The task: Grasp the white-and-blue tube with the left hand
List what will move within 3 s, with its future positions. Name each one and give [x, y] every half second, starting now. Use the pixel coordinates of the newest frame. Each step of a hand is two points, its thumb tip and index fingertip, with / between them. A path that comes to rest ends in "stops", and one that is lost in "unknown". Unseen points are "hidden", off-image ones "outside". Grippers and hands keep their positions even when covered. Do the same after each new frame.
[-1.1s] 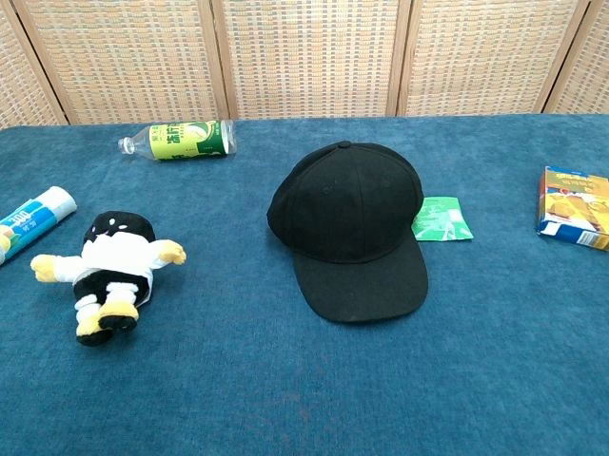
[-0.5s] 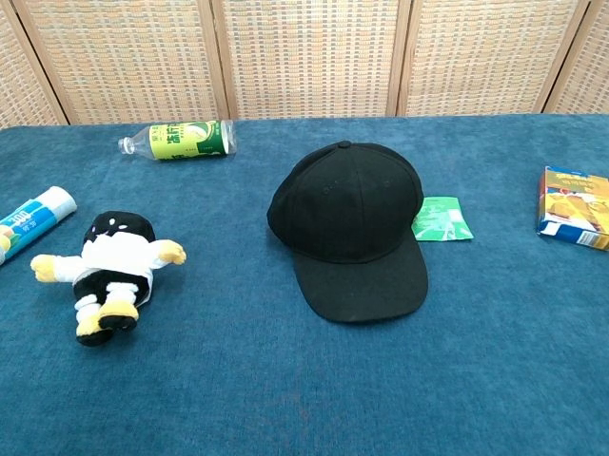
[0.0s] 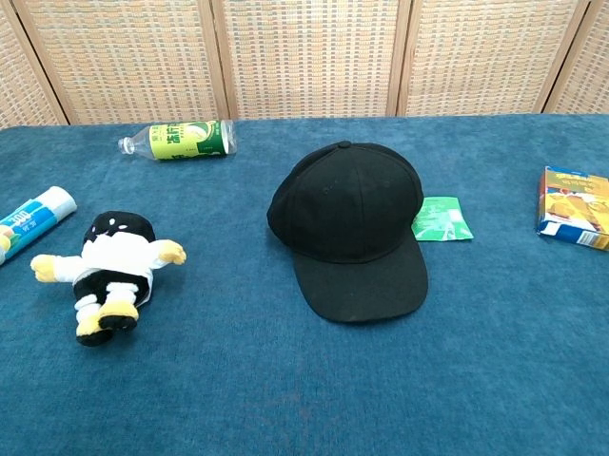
left robot hand: outside outside [0, 264]/[10, 223] [27, 281]/[50, 245] [43, 284]/[61, 252] [51, 281]/[62, 258] [51, 273]/[59, 257]

